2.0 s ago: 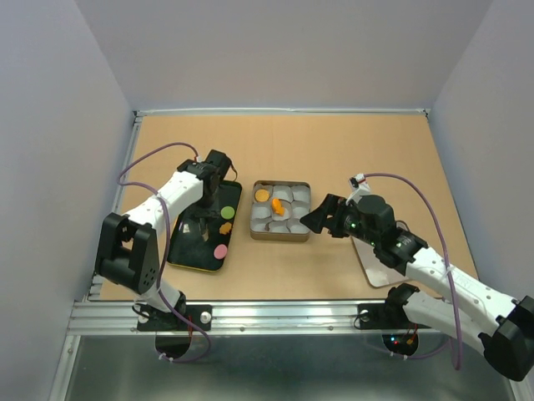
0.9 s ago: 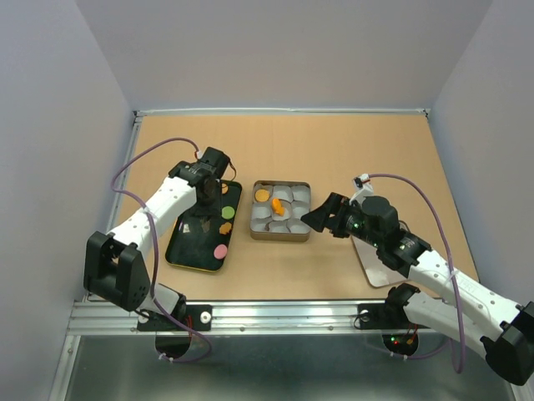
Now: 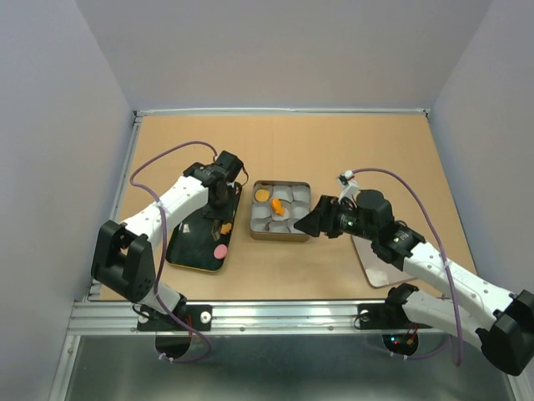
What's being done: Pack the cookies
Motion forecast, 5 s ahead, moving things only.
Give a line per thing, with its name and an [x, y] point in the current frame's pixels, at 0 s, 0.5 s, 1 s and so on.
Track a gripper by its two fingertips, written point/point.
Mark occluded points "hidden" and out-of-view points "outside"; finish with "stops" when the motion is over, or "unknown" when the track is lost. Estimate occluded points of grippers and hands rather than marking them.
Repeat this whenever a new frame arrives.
metal tongs: [223, 212] [218, 179] [216, 162] [225, 163] [232, 162] [230, 160] [229, 158] [226, 163] [218, 181] [211, 198] [214, 206]
robot's left gripper: [215, 221]/[226, 222] [214, 190]/[223, 191] [214, 171]/[223, 172] [225, 177]/[233, 179] [226, 179]/[239, 182] [224, 178]/[241, 181] [226, 178]/[236, 179] [223, 179]/[229, 179] [204, 183]/[211, 183] [207, 213]/[217, 214] [210, 223]/[221, 223]
robot's right gripper: [293, 225]/[307, 225] [269, 205]/[282, 207] [237, 158]/[244, 169] [226, 149]/[230, 162] [224, 151]/[225, 153] [223, 146]/[224, 148] [223, 144]/[222, 146] [225, 141]/[220, 158] [240, 162]/[245, 175] [261, 189]/[273, 197] [268, 196]/[280, 205]

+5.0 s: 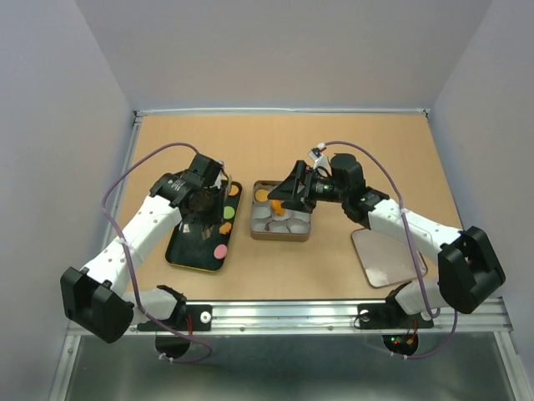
metal tongs: [214, 206] [219, 207] [222, 207] [225, 208] [227, 210] [230, 206] [244, 190] [261, 187] [274, 200] [272, 206] [271, 206]
round orange cookie: [232, 190] [232, 190] hidden hidden hidden hidden hidden [273, 164] hidden hidden hidden
robot's left gripper: [210, 223]/[221, 224] [212, 223]/[224, 223] [214, 223]/[226, 224] [217, 225]/[230, 227] [216, 226]/[229, 228] [219, 222]/[230, 224] [223, 196]/[234, 197] [254, 204]/[265, 205] [266, 215]/[276, 218] [261, 223]/[272, 226] [259, 222]/[272, 225]
robot's right gripper: [268, 196]/[280, 205] [273, 194]/[285, 204] [274, 195]/[286, 205] [275, 196]/[287, 206] [276, 196]/[288, 207] [276, 196]/[288, 207] [287, 185]/[297, 197] [315, 163]/[330, 173] [317, 175]/[334, 186] [317, 179]/[334, 190] [317, 182]/[335, 193]

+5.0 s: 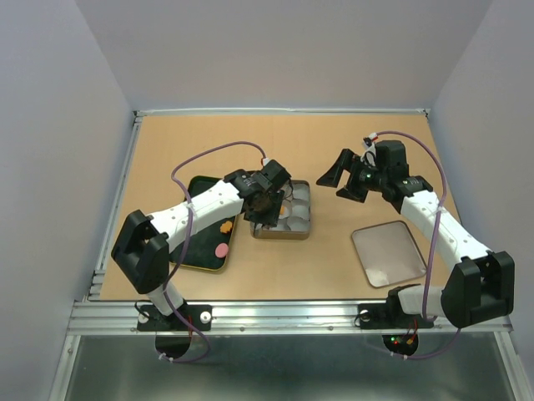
metal tongs: [271, 206] [247, 190] [219, 210] [216, 230] [221, 233] [226, 229] [236, 202] [272, 197] [289, 203] [291, 204] [269, 216]
robot's left gripper: [259, 222]/[272, 225] [251, 207]/[266, 209] [206, 227]/[223, 226] [207, 245]/[223, 244] [211, 246]/[227, 246] [214, 251]/[225, 252] [220, 218]/[232, 218] [263, 208]/[274, 210] [282, 218]/[291, 221] [281, 216]/[293, 220] [277, 210]/[290, 214]
robot's right gripper: [317, 182]/[335, 193] [317, 185]/[335, 195] [316, 188]/[334, 199] [316, 195]/[333, 206] [317, 198]/[334, 209] [317, 198]/[334, 209] [317, 198]/[335, 208] [327, 185]/[347, 196] stops

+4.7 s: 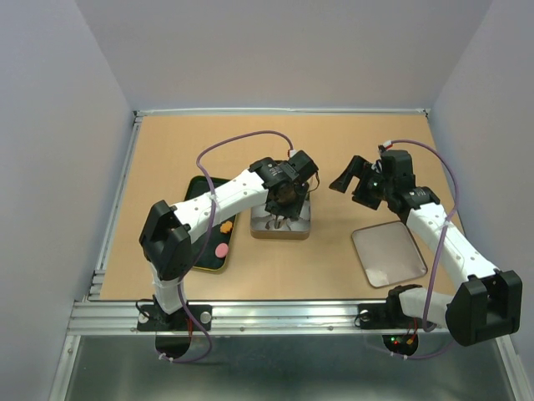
metal tongs: [290, 204] [258, 221] [225, 239] [219, 243] [219, 245] [218, 246] [216, 248] [219, 238] [229, 209] [265, 205] [287, 217]
robot's left gripper: [280, 215]/[293, 220] [265, 208]/[280, 212] [212, 252]/[226, 253] [205, 267]/[220, 268] [204, 263]/[219, 263] [208, 260]/[223, 260] [204, 261]/[218, 261] [207, 262]/[218, 262] [219, 219]/[230, 219] [266, 219]/[276, 221] [280, 231]/[290, 234]
robot's right gripper: [330, 186]/[350, 197] [329, 187]/[350, 198] [327, 189]/[347, 201] [327, 192]/[346, 204] [327, 194]/[346, 206] stops

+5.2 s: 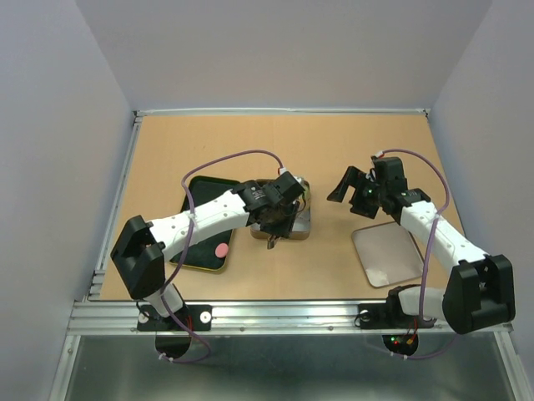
metal tongs: [288, 221] [288, 223] [269, 220] [236, 231] [217, 265] [218, 259] [219, 256] [223, 236] [219, 206] [213, 191] [212, 220]
black tray: [205, 223] [205, 223] [205, 223] [205, 223] [205, 223] [205, 223] [205, 221] [207, 210] [208, 197] stops
round pink cookie: [222, 250] [222, 250] [222, 250] [222, 250] [222, 250] [222, 250] hidden hidden [232, 212] stops
robot's left gripper: [279, 234]/[288, 237] [278, 236]/[290, 239] [275, 233]/[288, 237] [215, 251]/[231, 252] [207, 291]/[224, 291] [209, 275]/[227, 274] [212, 277]/[221, 277] [223, 256]/[230, 256] [218, 212]/[224, 212] [213, 205]/[221, 205] [206, 240]/[219, 238]

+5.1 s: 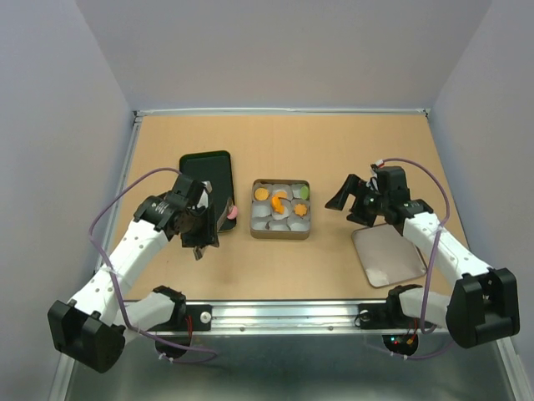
metal tongs: [211, 228] [216, 232] [217, 231] [219, 230] [229, 221] [242, 213] [244, 219] [245, 223] [245, 222] [229, 189] [173, 166]
round pink cookie: [232, 212] [232, 212] [231, 212] [231, 211] [242, 198] [258, 190] [257, 198] [259, 203] [263, 212] stops
robot's left gripper: [205, 246]/[219, 245] [209, 251]/[223, 249] [211, 251]/[225, 249] [215, 248]/[225, 247] [212, 224]/[222, 223] [233, 231]/[243, 232] [236, 238]/[246, 239] [235, 240]/[247, 242] [232, 239]/[247, 240] [222, 206]/[238, 206] [169, 179]/[184, 174]
robot's right gripper: [325, 206]/[345, 217] [326, 209]/[345, 220] [326, 209]/[345, 221] [326, 210]/[345, 221] [326, 210]/[345, 221] [324, 218]/[345, 230] stops

